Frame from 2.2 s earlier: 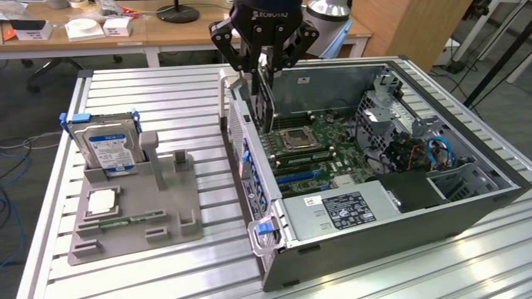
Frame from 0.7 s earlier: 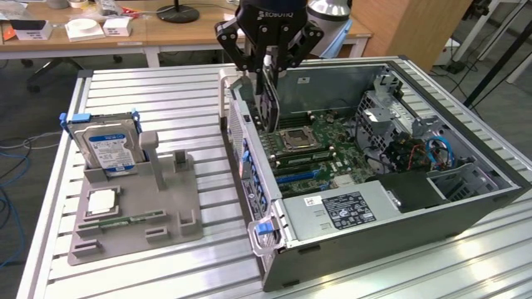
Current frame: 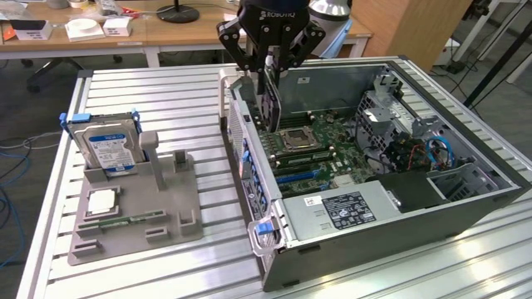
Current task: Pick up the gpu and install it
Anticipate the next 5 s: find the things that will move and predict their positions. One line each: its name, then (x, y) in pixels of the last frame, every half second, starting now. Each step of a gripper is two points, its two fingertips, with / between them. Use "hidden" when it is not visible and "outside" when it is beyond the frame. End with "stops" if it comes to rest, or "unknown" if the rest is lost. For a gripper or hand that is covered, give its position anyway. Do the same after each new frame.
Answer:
graphics card: (269, 97) (273, 97) (275, 96) (276, 96) (277, 96) (278, 96) (282, 95) (286, 95) (290, 94) (295, 94) (302, 93)
gripper: (270, 90)/(259, 91) (271, 90)/(260, 91) (276, 90)/(265, 91) (278, 90)/(267, 91) (278, 90)/(267, 91) (278, 90)/(267, 91) (279, 90)/(268, 90) (283, 89)/(272, 90) (290, 89)/(280, 89) (297, 88)/(287, 89) (304, 87)/(294, 88)

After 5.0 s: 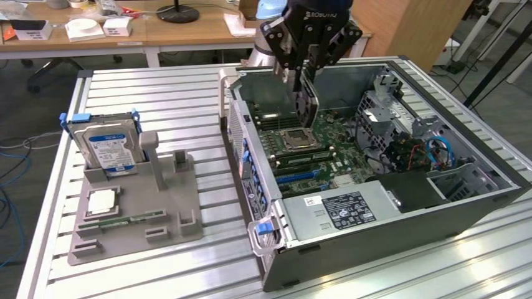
graphics card: (302, 93) (306, 92) (311, 92) (316, 91) (322, 91) (328, 90) (334, 89) (337, 89) (341, 88) (346, 87) (350, 87)
gripper: (304, 87)/(294, 88) (308, 87)/(298, 88) (312, 86)/(302, 87) (318, 86)/(308, 87) (325, 85)/(315, 86) (332, 85)/(322, 85) (338, 84)/(329, 85) (340, 84)/(331, 84) (341, 84)/(332, 84) (351, 83)/(342, 83) (363, 81)/(354, 82)

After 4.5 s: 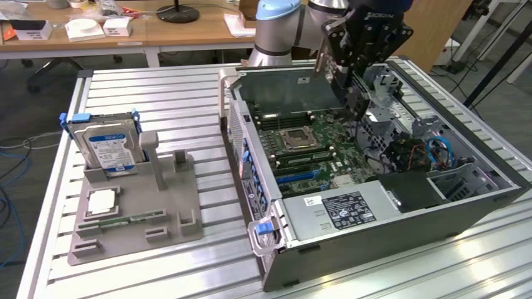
graphics card: (346, 87) (350, 87) (354, 86) (358, 86) (362, 85) stops
gripper: (351, 83)/(342, 83) (363, 81)/(354, 82) (367, 81)/(358, 82) (367, 81)/(358, 82) (369, 81)/(361, 82) stops

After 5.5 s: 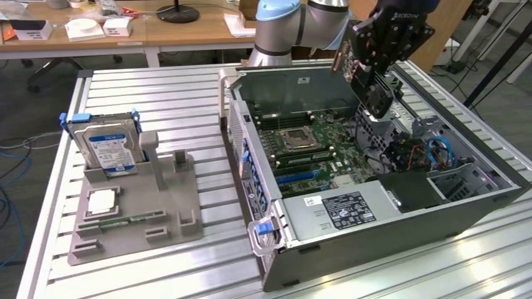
graphics card: (366, 85) (365, 84) (363, 84) (362, 84) (361, 83) (360, 83) (358, 84) (356, 84) (354, 85) (352, 87) (351, 88)
gripper: (372, 81)/(363, 81) (371, 80)/(363, 82) (371, 80)/(363, 82) (370, 80)/(363, 82) (370, 80)/(362, 82) (369, 80)/(362, 82) (368, 80)/(362, 83) (365, 83)/(360, 87) (364, 84)/(360, 88) stops

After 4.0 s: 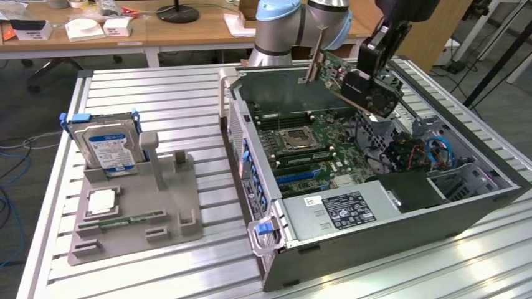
graphics card: (354, 85) (352, 87) (351, 88) (349, 90) (347, 92) (346, 94) (344, 97) (343, 100) (342, 103) (340, 106) (339, 109)
gripper: (364, 84)/(360, 88) (363, 86)/(359, 90) (361, 87)/(358, 92) (360, 88)/(358, 93) (358, 91)/(357, 97) (356, 93)/(356, 99) (355, 95)/(356, 101) (354, 97)/(355, 103) (352, 100)/(354, 106) (351, 103)/(354, 109) (349, 106)/(353, 112)

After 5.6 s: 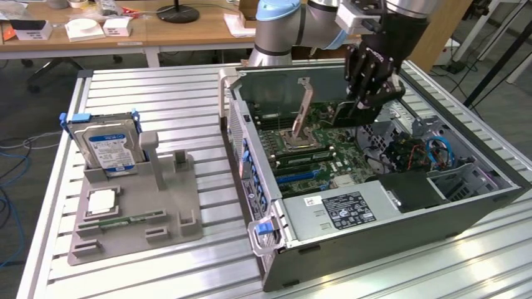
graphics card: (339, 111) (339, 111) (338, 113) (337, 115) (333, 120) (330, 124) (328, 128) (325, 131) (322, 135) (318, 139) (313, 143)
gripper: (348, 109)/(353, 115) (348, 109)/(352, 115) (348, 111)/(352, 117) (346, 114)/(350, 120) (342, 118)/(346, 124) (338, 122)/(342, 129) (336, 126)/(340, 132) (334, 130)/(338, 136) (331, 134)/(335, 140) (326, 137)/(329, 143) (320, 141)/(323, 147)

